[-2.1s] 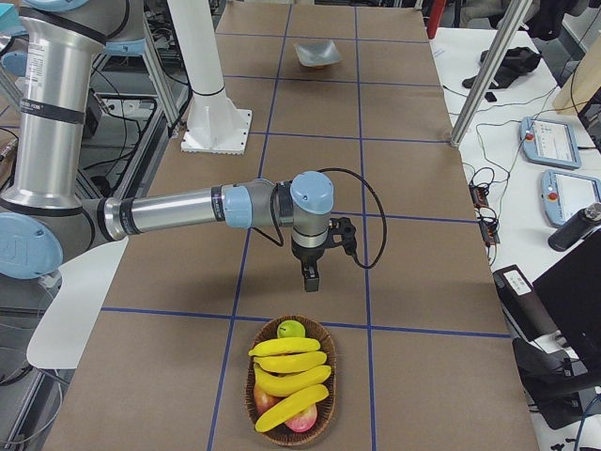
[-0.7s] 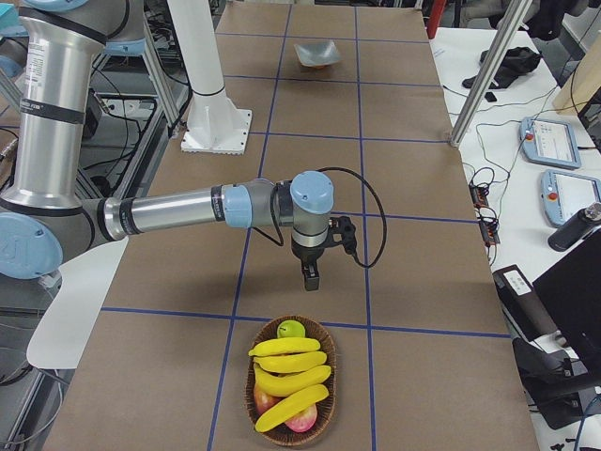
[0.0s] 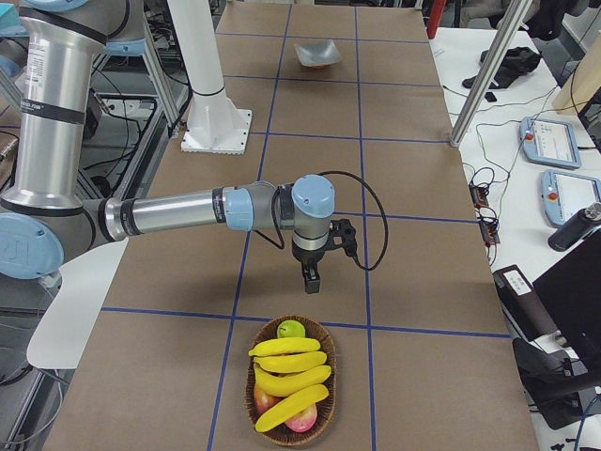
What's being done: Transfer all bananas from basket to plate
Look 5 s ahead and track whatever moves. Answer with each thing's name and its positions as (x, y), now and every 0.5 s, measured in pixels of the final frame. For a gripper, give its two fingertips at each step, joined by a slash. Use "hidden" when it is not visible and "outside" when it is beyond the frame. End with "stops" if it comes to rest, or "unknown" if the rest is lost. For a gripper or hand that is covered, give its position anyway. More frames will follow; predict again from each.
yellow banana: (291, 407) (291, 407) (291, 407) (291, 407) (291, 407) (291, 407) (291, 407) (294, 405) (297, 404) (300, 402) (310, 379)
robot's right gripper: (303, 259)/(309, 289) (304, 279)/(315, 310) (318, 314)/(329, 349) (319, 340)/(329, 378) (310, 357)/(321, 395) (304, 370)/(316, 408) (298, 382)/(309, 419) (294, 386)/(304, 420) (297, 393)/(302, 412) (308, 387)/(314, 405) (313, 377)/(319, 395)

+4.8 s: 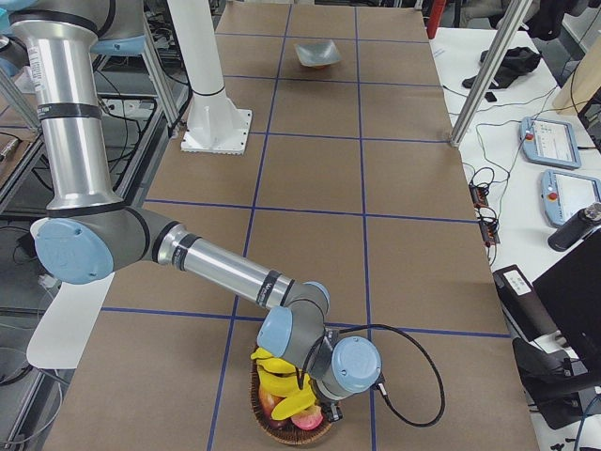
yellow banana: (302, 399) (319, 353) (336, 307) (341, 265) (343, 225) (345, 186) (344, 158) (342, 136) (339, 123) (337, 111) (332, 101)
robot's left gripper: outside outside outside outside outside (348, 4)/(347, 6) (352, 9)/(351, 13) (354, 20)/(354, 23) (346, 41)/(344, 40) (325, 65)/(321, 62) (320, 79)/(314, 74)
robot's right gripper: (312, 382)/(318, 399) (322, 357)/(328, 375) (347, 298)/(352, 315) (358, 235)/(361, 251) (353, 194)/(353, 208) (353, 169)/(352, 182) (353, 151)/(353, 163) (346, 127)/(345, 138) (340, 108)/(338, 119) (339, 100)/(336, 111) (335, 92)/(333, 103)

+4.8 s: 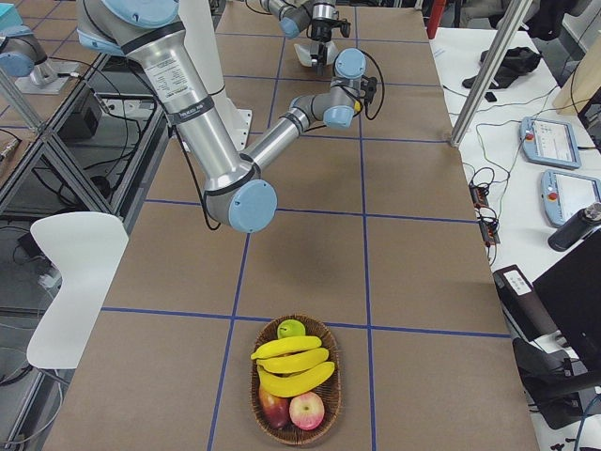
yellow banana: (335, 103) (329, 99) (322, 94) (317, 90) (315, 89) (315, 89) (320, 76) (325, 61) (327, 52) (325, 49) (322, 46)
robot's left gripper: (319, 75)/(314, 71) (318, 82)/(311, 76) (313, 89)/(305, 83) (314, 92)/(305, 86) (312, 94)/(305, 90) (309, 95)/(306, 93) (308, 90)/(306, 88) (318, 70)/(317, 69) (323, 52)/(321, 54) (318, 48)/(318, 51) (316, 48)/(316, 52)
robot's right gripper: (338, 95)/(336, 106) (331, 89)/(328, 100) (328, 86)/(325, 97) (324, 85)/(322, 96) (324, 83)/(321, 94) (325, 80)/(322, 95) (329, 77)/(324, 101) (338, 97)/(333, 122) (349, 115)/(344, 140) (351, 122)/(346, 147) (350, 127)/(345, 151)

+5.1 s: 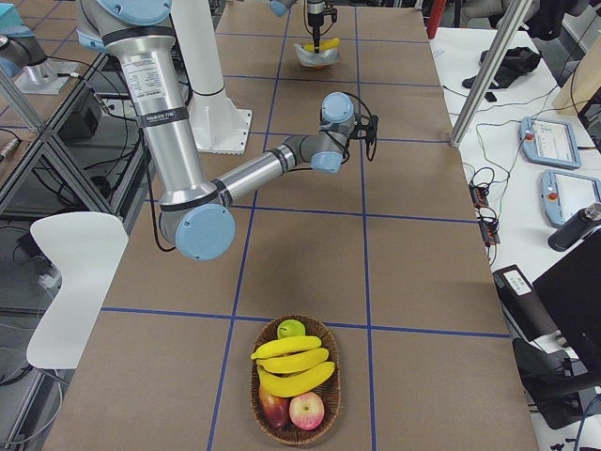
robot's left gripper: (316, 49)/(316, 52) (315, 50)/(315, 53) (315, 49)/(315, 54) (315, 47)/(315, 53) (318, 37)/(317, 43) (322, 24)/(321, 29) stops
robot's right gripper: (350, 127)/(345, 151) (350, 127)/(345, 152) (349, 126)/(344, 150) (348, 128)/(342, 153) (347, 156)/(342, 181) (345, 208)/(342, 236) (343, 263)/(343, 295) (320, 289)/(322, 322) (325, 294)/(333, 326) (323, 307)/(334, 339) (309, 322)/(318, 357)

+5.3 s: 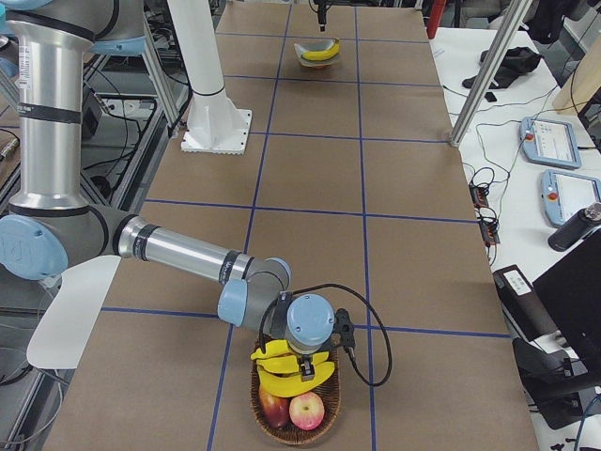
yellow banana: (285, 346) (285, 346) (285, 346) (285, 346) hidden hidden hidden hidden (293, 336) stops
robot's right gripper: (298, 330)/(304, 366) (288, 338)/(293, 373) (286, 345)/(290, 374) (285, 348)/(289, 377) (284, 351)/(288, 376) (288, 356)/(289, 367) (301, 352)/(301, 355) (311, 324)/(319, 347) (311, 317)/(321, 337) (308, 322)/(319, 341) (307, 323)/(318, 342)

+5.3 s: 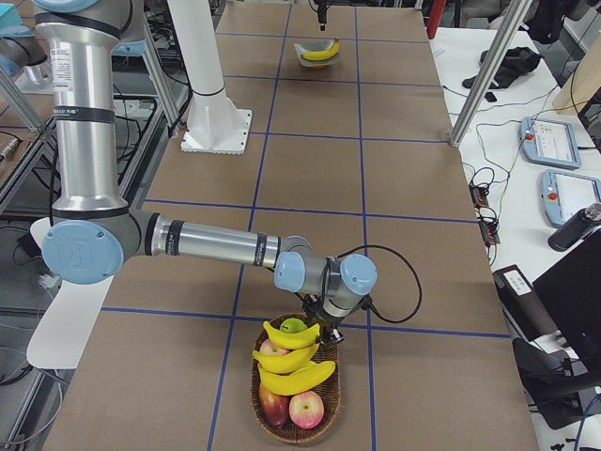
yellow banana: (292, 337) (293, 336) (300, 313) (311, 275) (322, 238) (330, 198) (337, 159) (339, 123) (327, 101) (319, 89) (313, 81)
robot's left gripper: (323, 23)/(322, 30) (323, 23)/(322, 29) (324, 23)/(322, 29) (324, 23)/(322, 29) (327, 25)/(326, 31) (332, 33)/(333, 36) (333, 45)/(335, 46) (327, 57)/(328, 56) (319, 64)/(319, 62) (311, 71)/(310, 68) (306, 75)/(305, 72)
robot's right gripper: (307, 322)/(318, 340) (310, 325)/(320, 340) (318, 322)/(325, 333) (322, 295)/(329, 306) (339, 244)/(344, 255) (355, 179)/(358, 188) (349, 147)/(350, 156) (345, 121)/(346, 130) (337, 101)/(339, 110) (331, 88)/(334, 97) (327, 79)/(329, 88)

